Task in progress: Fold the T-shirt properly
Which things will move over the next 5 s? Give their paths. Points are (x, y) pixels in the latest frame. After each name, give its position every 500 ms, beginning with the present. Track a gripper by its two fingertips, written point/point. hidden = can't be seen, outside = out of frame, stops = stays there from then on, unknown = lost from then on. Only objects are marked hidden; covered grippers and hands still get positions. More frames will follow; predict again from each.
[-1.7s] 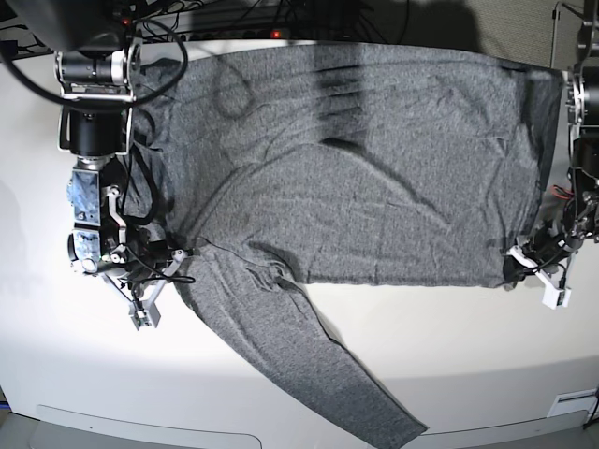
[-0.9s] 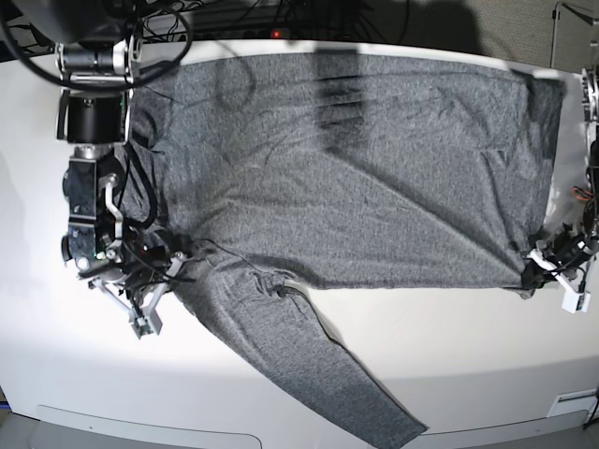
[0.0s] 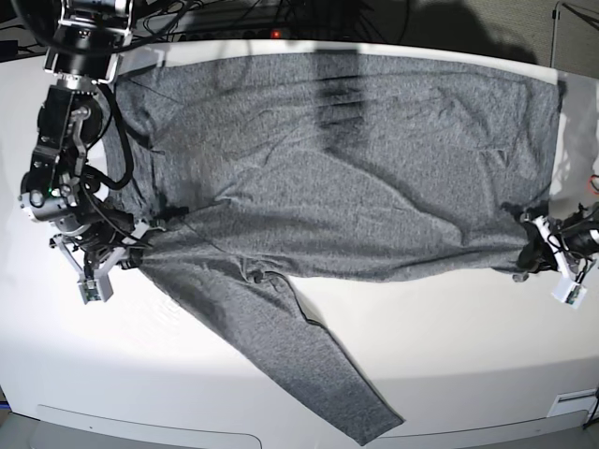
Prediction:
grey long-sleeved shirt: (329, 184) (325, 179) (321, 173) (316, 167) (311, 159) (305, 152) (302, 150) stops
robot's left gripper: (520, 265)/(518, 264) (522, 272)/(520, 272) (533, 262)/(532, 261) (542, 223)/(540, 222) (536, 195)/(534, 194) (546, 169)/(544, 168) (537, 127)/(535, 125) (532, 131)/(530, 130) (544, 134)/(532, 127) (536, 153)/(521, 144) (513, 138)/(499, 132)
robot's right gripper: (142, 273)/(142, 273) (138, 258)/(138, 258) (147, 251)/(147, 251) (144, 234)/(144, 234) (109, 216)/(109, 216) (110, 201)/(110, 202) (110, 175)/(110, 175) (85, 172)/(84, 172) (91, 163)/(83, 165) (116, 180)/(97, 185) (186, 159)/(169, 165)

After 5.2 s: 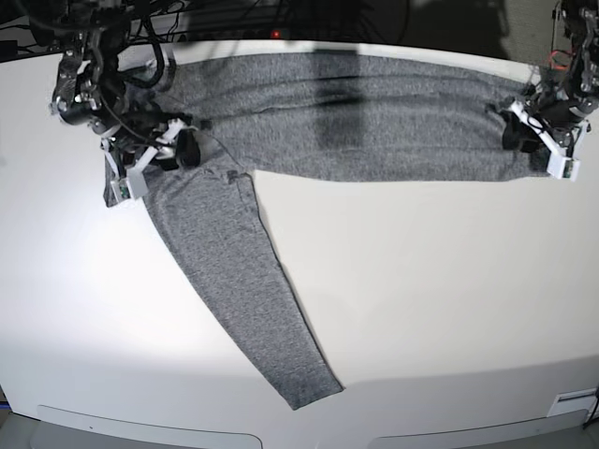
grey long-sleeved shirt: (300, 150) (300, 171) (299, 180) (299, 180) (299, 180) (306, 176) (312, 172) (312, 169) stops
robot's left gripper: (516, 139)/(503, 136) (516, 169)/(503, 167) (515, 168)/(502, 166) (509, 170)/(496, 167) (507, 173)/(494, 170) (507, 172)/(494, 169) (507, 172)/(494, 169) (507, 172)/(494, 169) (507, 172)/(493, 170) (506, 175)/(493, 172) (507, 183)/(494, 180)
robot's right gripper: (200, 157)/(183, 162) (196, 189)/(179, 193) (197, 197)/(180, 202) (208, 323)/(189, 327) (254, 324)/(237, 327) (316, 287)/(298, 291) (399, 212)/(385, 225) (408, 219)/(393, 234) (365, 274)/(347, 283) (397, 254)/(383, 266) (415, 298)/(399, 312)

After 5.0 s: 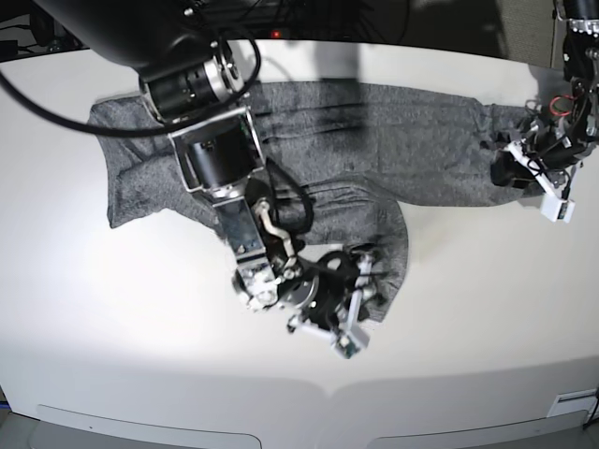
robot's left gripper: (507, 183)/(494, 180) (536, 278)/(521, 275) (434, 309)/(419, 305) (397, 296)/(383, 296) (386, 293)/(385, 293) (459, 293)/(458, 293) (468, 292)/(468, 292) (469, 290)/(468, 290) (469, 289)/(469, 289) (472, 290)/(471, 290) (473, 321)/(473, 321)
robot's right gripper: (415, 298)/(399, 312) (311, 330)/(293, 337) (175, 284)/(158, 287) (137, 263)/(120, 264) (140, 264)/(123, 264) (144, 271)/(128, 271) (240, 266)/(224, 277) (224, 244)/(209, 254) (223, 226)/(208, 235) (216, 231)/(216, 231) (215, 270)/(214, 271)

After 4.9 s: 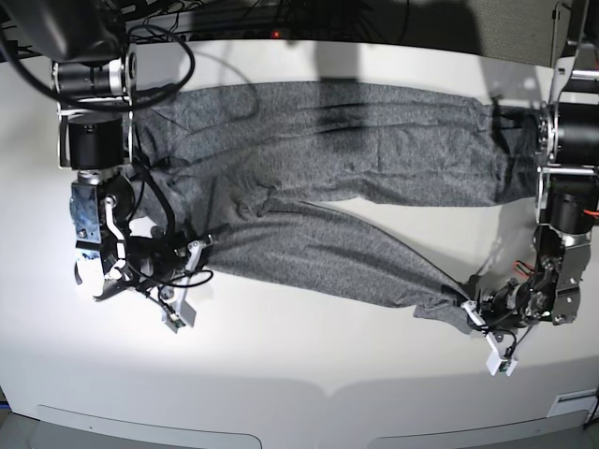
grey long-sleeved shirt: (320, 175) (318, 171) (320, 164) (322, 158) (321, 152) (315, 148) stops
robot's left gripper: (471, 318)/(471, 318) (502, 320)/(501, 320) (527, 305)/(526, 305) (535, 280)/(534, 279) (542, 229)/(541, 229) (518, 162)/(517, 161) (516, 156)/(515, 155) (510, 133)/(510, 132) (511, 135)/(505, 133) (516, 144)/(500, 138) (515, 169)/(494, 160)
robot's right gripper: (214, 265)/(213, 265) (219, 279)/(218, 280) (230, 245)/(229, 245) (205, 228)/(204, 228) (202, 203)/(201, 204) (201, 144)/(200, 145) (159, 153)/(158, 153) (158, 148)/(157, 148) (162, 139)/(151, 146) (196, 164)/(185, 171) (230, 203)/(219, 209)

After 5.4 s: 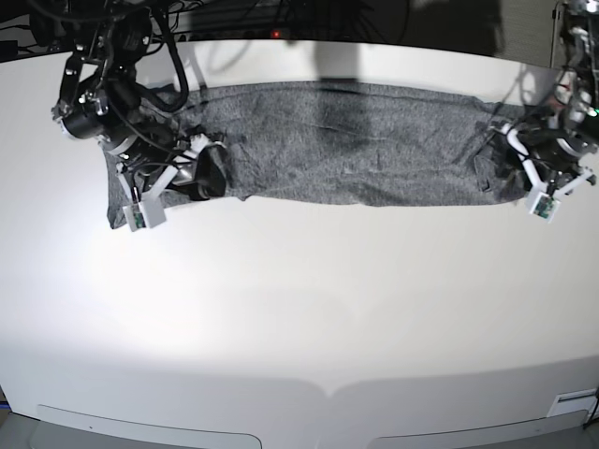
grey long-sleeved shirt: (315, 147) (315, 147) (315, 147) (315, 156) (315, 179) (315, 182) stops
robot's left gripper: (520, 185)/(498, 173) (557, 184)/(536, 175) (534, 175)/(513, 167) (488, 151)/(468, 144) (494, 191)/(475, 186) (494, 192)/(475, 187) (495, 194)/(476, 190) (498, 204)/(479, 200) (505, 255)/(484, 248) (513, 260)/(476, 246) (582, 258)/(548, 241)
robot's right gripper: (224, 202)/(212, 207) (222, 203)/(210, 207) (209, 195)/(198, 199) (220, 171)/(211, 174) (218, 204)/(208, 206) (201, 232)/(191, 235) (195, 282)/(184, 286) (198, 288)/(186, 292) (198, 285)/(187, 289) stops

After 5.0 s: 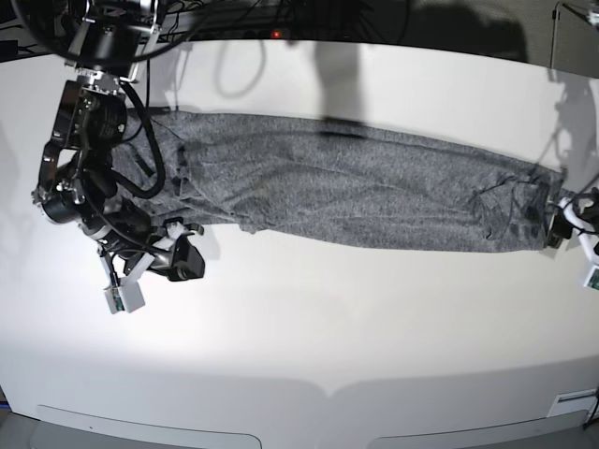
robot's left gripper: (582, 258)/(548, 241) (574, 237)/(549, 236) (531, 251)/(507, 251) (531, 252)/(507, 252) (532, 255)/(507, 254) (552, 247)/(524, 240) (570, 244)/(544, 230) (579, 216)/(555, 216) (543, 218)/(517, 213) (551, 199)/(528, 199) (544, 197)/(523, 198)
robot's right gripper: (201, 283)/(190, 286) (205, 282)/(194, 286) (223, 209)/(212, 215) (301, 242)/(289, 253) (291, 259)/(277, 268) (283, 231)/(270, 239) (276, 223)/(263, 231) (278, 221)/(265, 228) (278, 209)/(265, 216) stops

